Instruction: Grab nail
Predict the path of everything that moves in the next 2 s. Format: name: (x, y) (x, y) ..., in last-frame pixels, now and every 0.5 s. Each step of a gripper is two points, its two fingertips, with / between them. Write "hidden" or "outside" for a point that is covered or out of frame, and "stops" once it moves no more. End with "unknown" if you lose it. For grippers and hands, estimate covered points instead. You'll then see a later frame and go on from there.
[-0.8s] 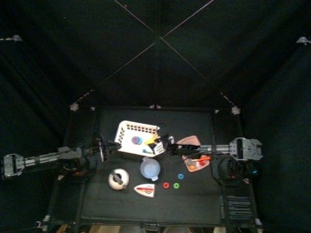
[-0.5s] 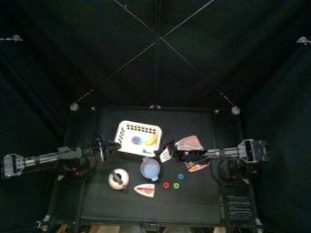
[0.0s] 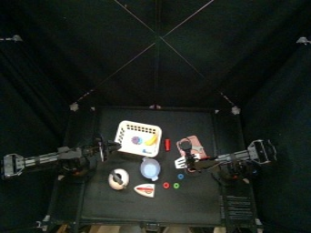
robot's right gripper: (175, 161)/(184, 158) (185, 161)/(195, 160) (184, 159)/(193, 159) (185, 158)/(193, 158) (185, 158)/(190, 157)

